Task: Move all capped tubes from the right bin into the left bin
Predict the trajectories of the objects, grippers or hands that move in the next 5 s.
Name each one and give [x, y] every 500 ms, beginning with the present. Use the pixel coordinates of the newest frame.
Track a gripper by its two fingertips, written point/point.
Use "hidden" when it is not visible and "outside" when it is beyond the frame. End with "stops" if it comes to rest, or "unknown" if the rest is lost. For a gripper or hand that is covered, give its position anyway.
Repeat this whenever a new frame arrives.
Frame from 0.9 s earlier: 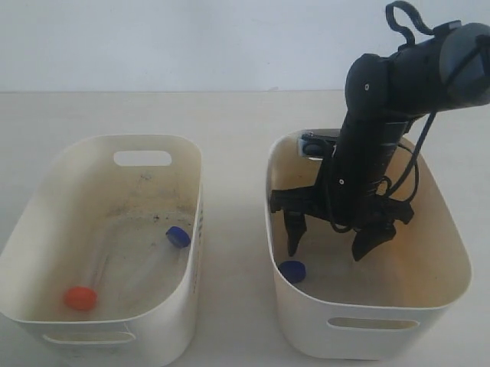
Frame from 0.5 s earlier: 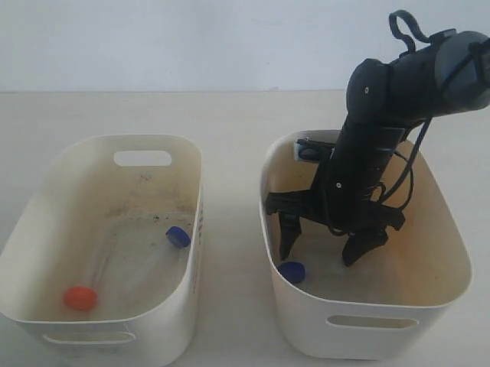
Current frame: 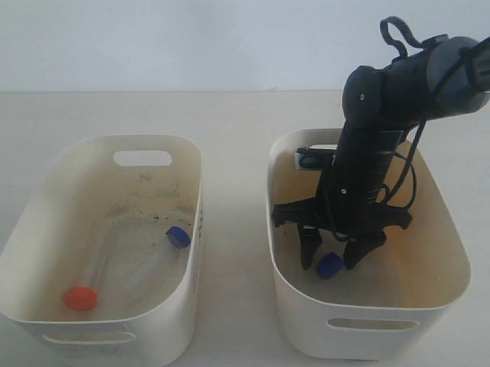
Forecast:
clear tube with blue cap: [315, 245] [319, 241] [321, 222] [327, 169] [291, 113] [138, 162] [117, 238] [100, 293] [95, 307] stops
robot's right gripper: [271, 292]/[318, 286] [286, 292]/[317, 287] [284, 276]/[314, 271] [284, 214]/[317, 209] [249, 136]/[288, 137] [56, 224]/[116, 216] [9, 271]/[87, 253] outside/[99, 245] [16, 247]/[74, 233] [52, 230]/[53, 230] [68, 215]/[68, 215]

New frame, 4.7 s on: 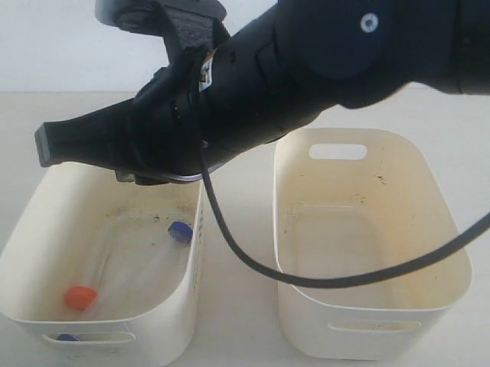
robot's right gripper: [51, 227]/[51, 227] [87, 211]/[88, 211] [149, 110]/[150, 110] [318, 19]/[318, 19] [472, 51]/[472, 51] outside outside outside stops

